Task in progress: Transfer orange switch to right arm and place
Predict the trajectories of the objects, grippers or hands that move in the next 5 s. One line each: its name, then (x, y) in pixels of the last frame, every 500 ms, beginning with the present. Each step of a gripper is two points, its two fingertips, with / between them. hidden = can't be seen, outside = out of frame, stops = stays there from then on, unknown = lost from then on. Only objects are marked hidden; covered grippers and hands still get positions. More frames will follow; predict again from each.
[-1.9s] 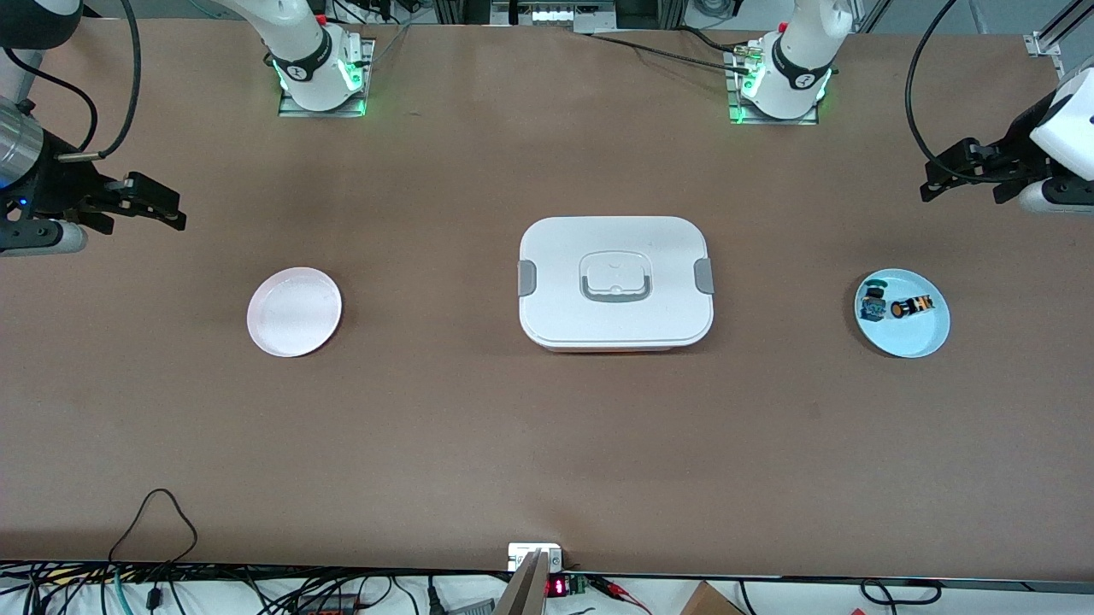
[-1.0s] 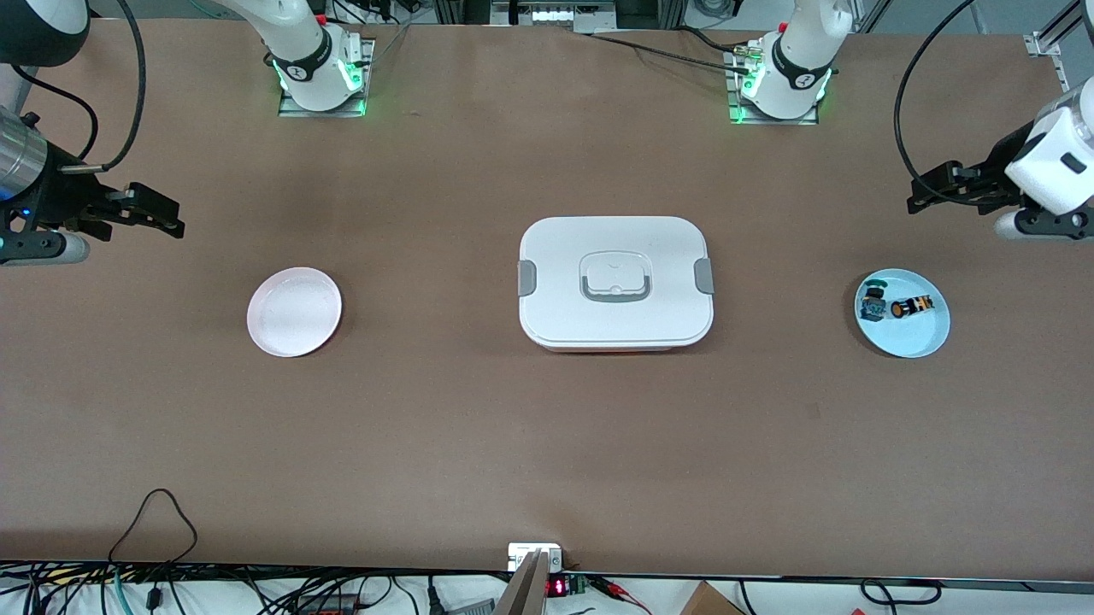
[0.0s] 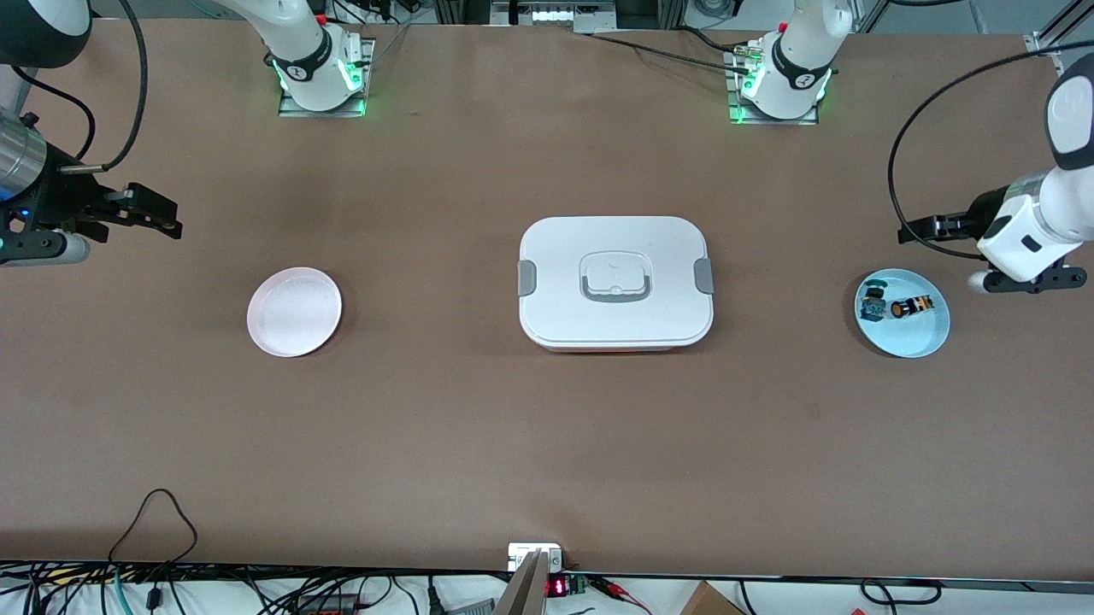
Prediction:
robot's left gripper: (901, 236)/(957, 233) (921, 258)/(969, 253) (904, 290)/(948, 285) (903, 309)/(947, 306) (893, 310)/(936, 308) (892, 308)/(935, 306) (894, 305)/(936, 303) (890, 307)/(932, 306) (892, 307)/(925, 307) (895, 311)/(928, 311) (920, 312)/(957, 315)

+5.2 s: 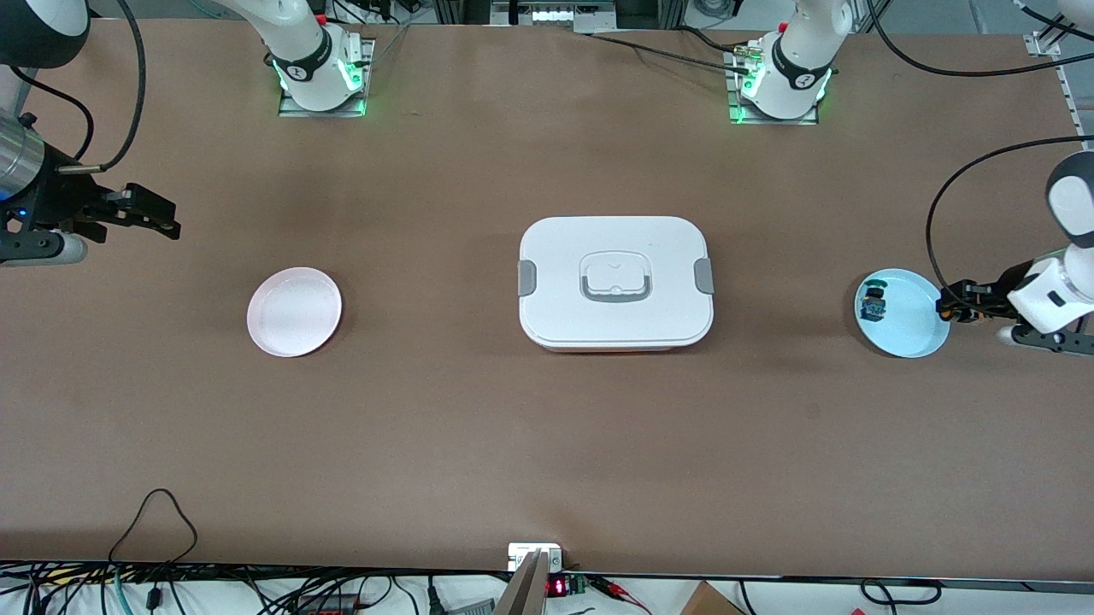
orange and black switch: (952, 306) (942, 307) (902, 309) (849, 296) (771, 264) (694, 237) (635, 214) (599, 203) (600, 210) stops
robot's left gripper: (939, 308)/(978, 314) (935, 307)/(976, 318) (885, 307)/(920, 329) (834, 284)/(852, 322) (759, 234)/(758, 284) (678, 211)/(669, 259) (616, 177)/(601, 222) (598, 179)/(585, 224) (597, 188)/(585, 232) stops
robot's right gripper: (107, 236)/(174, 233) (107, 236)/(174, 233) (106, 236)/(173, 233) (104, 235)/(171, 233) (104, 235)/(171, 233) (103, 237)/(171, 234) (102, 240)/(169, 238) (99, 251)/(167, 249) (83, 252)/(152, 251) (151, 237)/(208, 223) (328, 234)/(334, 199)

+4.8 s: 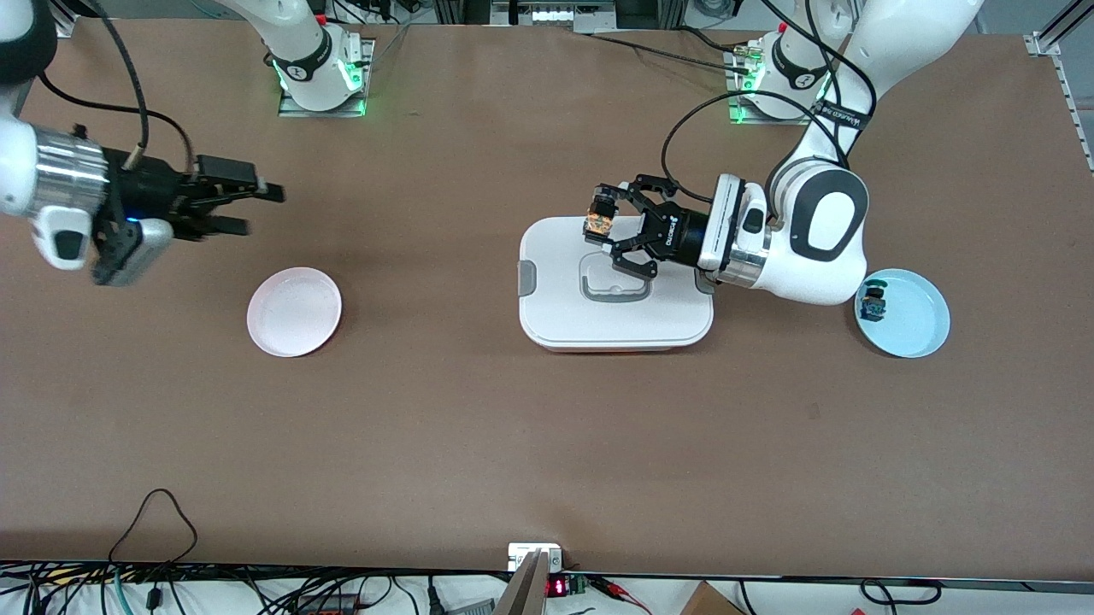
orange and black switch: (600, 215) (602, 219) (602, 219) (602, 219) (604, 219) (605, 220) (602, 221) (561, 234) (443, 259) (322, 241) (247, 252)
robot's left gripper: (597, 190)/(585, 234) (597, 195)/(586, 238) (598, 195)/(586, 238) (598, 196)/(587, 239) (599, 196)/(588, 239) (599, 197)/(589, 240) (602, 195)/(590, 245) (608, 198)/(597, 256) (662, 225)/(657, 286) (732, 240)/(731, 301) (792, 230)/(786, 286)
robot's right gripper: (249, 227)/(282, 197) (408, 245)/(400, 215) (558, 225)/(559, 196) (592, 218)/(596, 191) (614, 229)/(621, 208) (619, 230)/(622, 221) (616, 233)/(619, 224) (582, 255)/(585, 245) (465, 265)/(465, 253) (323, 238)/(326, 225) (233, 258)/(247, 252)

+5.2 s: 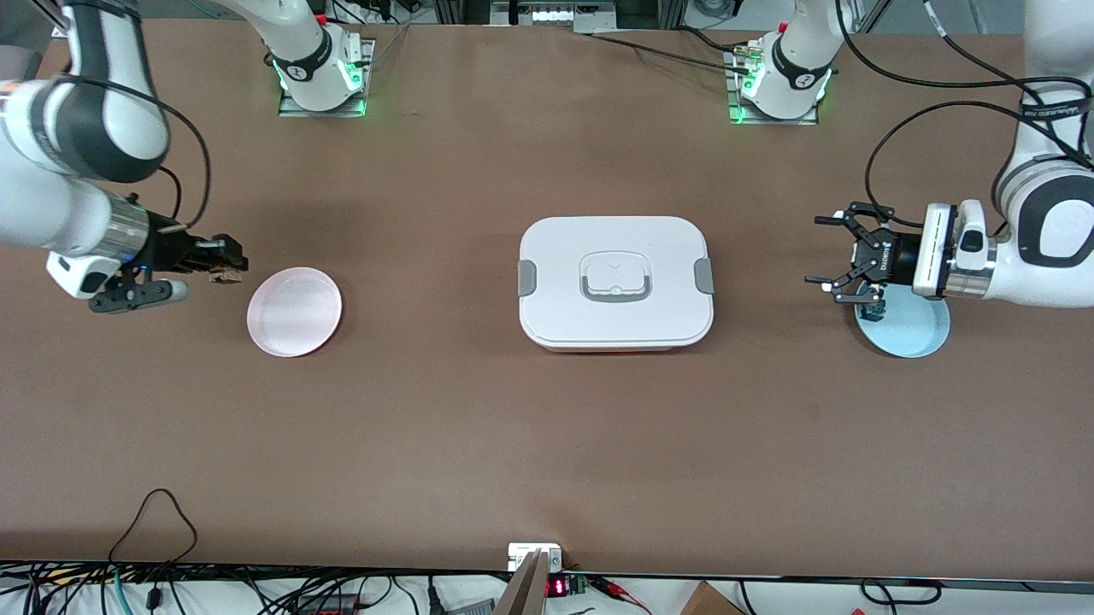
orange and black switch: (226, 265) (277, 284) (296, 291) (304, 295) stops
robot's left gripper: (813, 222)/(804, 277) (872, 226)/(867, 279) (925, 244)/(940, 293) (942, 264)/(983, 301) (909, 282)/(967, 298) (893, 275)/(955, 281) (888, 267)/(950, 272) (899, 236)/(963, 239) (906, 245)/(974, 248) stops
robot's right gripper: (228, 268)/(245, 265) (276, 290)/(292, 288) (288, 302)/(305, 300) (292, 305)/(308, 303) (298, 303)/(314, 302) (285, 303)/(323, 300) (272, 300)/(318, 294) (194, 252)/(249, 238) (123, 231)/(187, 216) (136, 221)/(199, 210) (133, 213)/(195, 203)

